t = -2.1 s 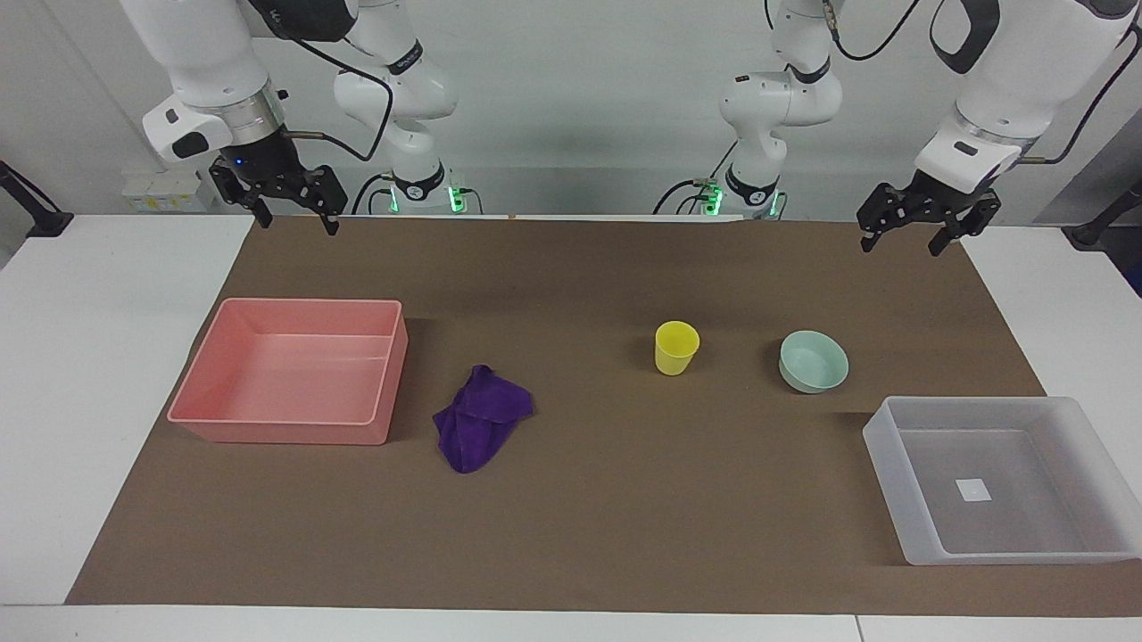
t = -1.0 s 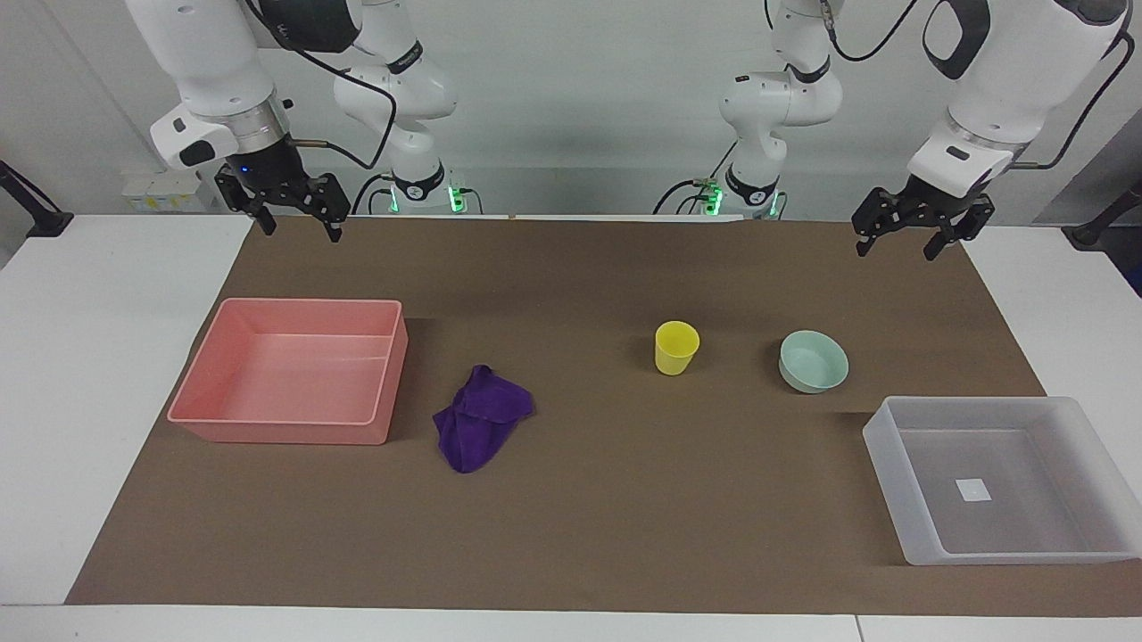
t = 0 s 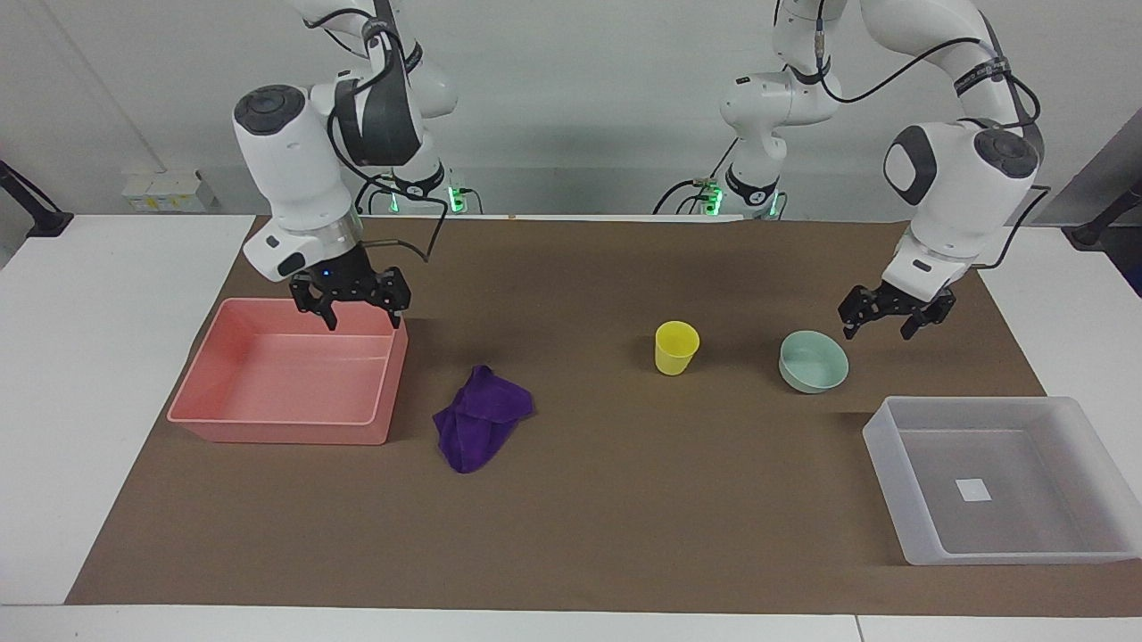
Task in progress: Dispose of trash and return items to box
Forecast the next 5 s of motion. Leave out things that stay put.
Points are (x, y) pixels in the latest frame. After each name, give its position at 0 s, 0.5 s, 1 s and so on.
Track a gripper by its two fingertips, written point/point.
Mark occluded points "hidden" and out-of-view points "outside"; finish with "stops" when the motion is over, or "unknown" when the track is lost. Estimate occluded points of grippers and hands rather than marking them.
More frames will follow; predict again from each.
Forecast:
purple cloth: (482, 417) (482, 417) (482, 418) (480, 421) (473, 414) (432, 388) (347, 353) (305, 359) (306, 365) (312, 374) (312, 374)
mint green bowl: (814, 362) (814, 362) (814, 362) (816, 361) (845, 370) (913, 404) (986, 452) (989, 472) (969, 476) stops
robot's left gripper: (852, 335)/(905, 334) (834, 352)/(883, 351) (822, 369)/(866, 367) (831, 370)/(836, 370) (876, 360)/(878, 360) (934, 406)/(935, 406) (1014, 445)/(1015, 445) (1018, 465)/(1020, 465) (992, 468)/(993, 467) (991, 467)/(1010, 460) (953, 423)/(1002, 416)
robot's right gripper: (335, 324)/(393, 323) (419, 380)/(473, 377) (459, 405)/(510, 401) (457, 415)/(500, 410) (475, 413)/(482, 412) (436, 362)/(443, 362) (345, 338)/(352, 338) (291, 349)/(298, 349) (299, 355)/(306, 355) (288, 358)/(323, 359) (269, 326)/(324, 328)

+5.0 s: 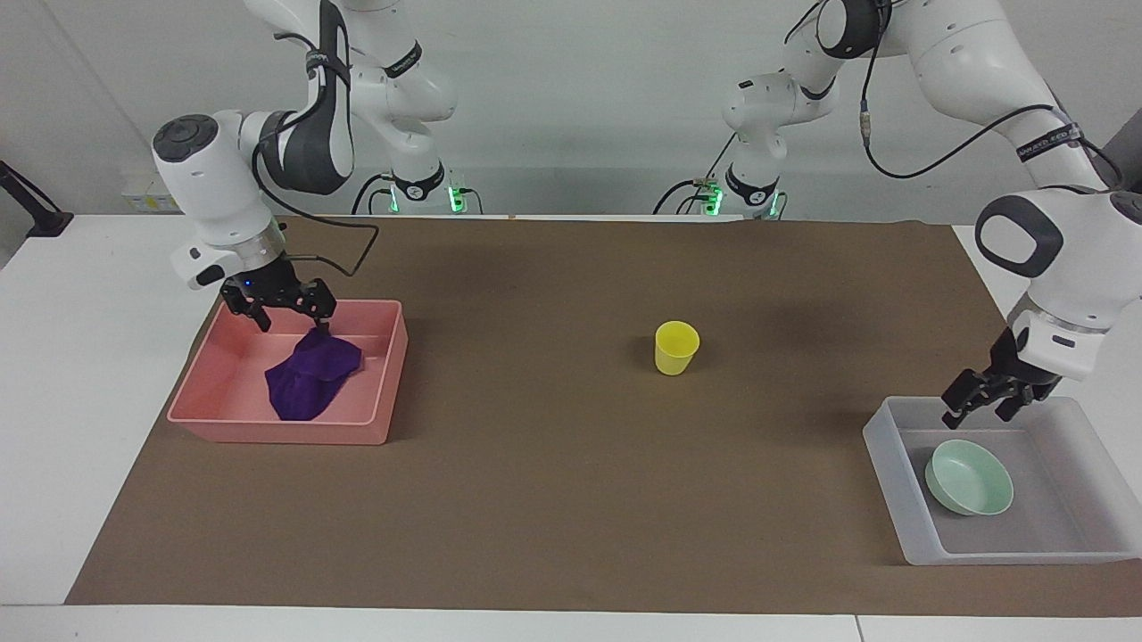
yellow cup: (676, 348) (676, 348) (676, 348) (676, 348) (677, 348) (708, 354) (837, 371) (977, 385) (1016, 421) (992, 445) (972, 449)
robot's left gripper: (958, 426)/(1006, 418) (825, 369)/(876, 370) (719, 356)/(768, 358) (679, 344)/(727, 349) (683, 352)/(705, 355) (707, 358)/(708, 358) (865, 366)/(866, 366) (1021, 375)/(1022, 375) (1042, 421)/(1043, 421) (1016, 442)/(1017, 442) (992, 445)/(996, 444)
robot's right gripper: (269, 328)/(323, 330) (283, 290)/(340, 298) (247, 222)/(308, 232) (247, 211)/(309, 220) (249, 213)/(310, 223) (255, 214)/(317, 221) stops

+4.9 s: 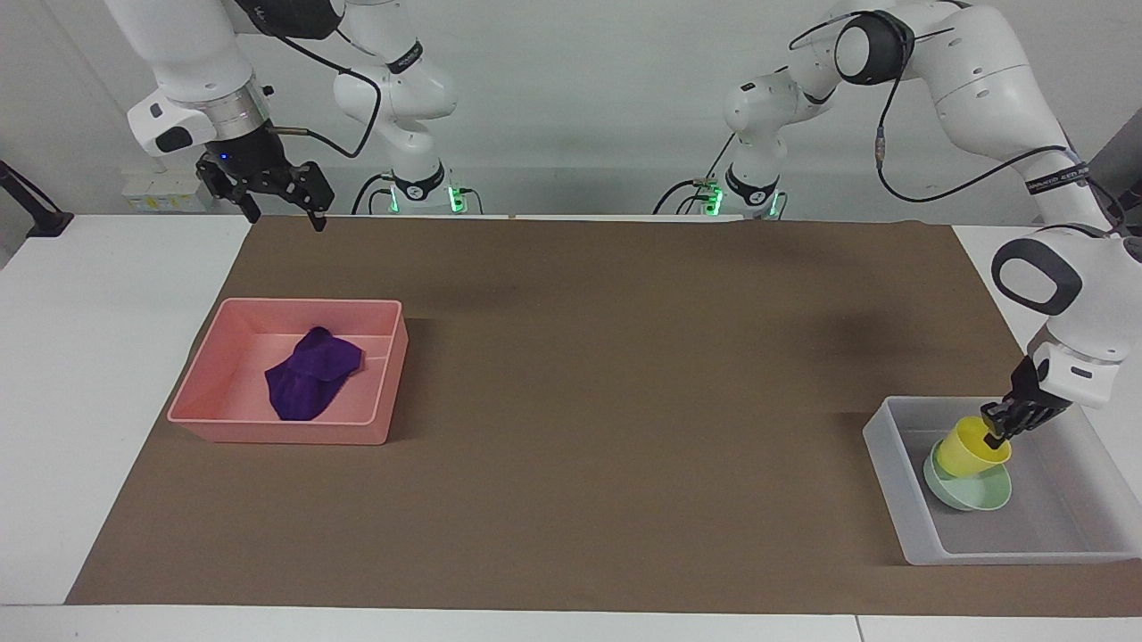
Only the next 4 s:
robot's left gripper: (995, 445)/(996, 444) (979, 448)/(1005, 445) (955, 427)/(1010, 425) (876, 366)/(935, 372) (840, 305)/(898, 311) (861, 283)/(923, 289) (871, 267)/(934, 271) stops

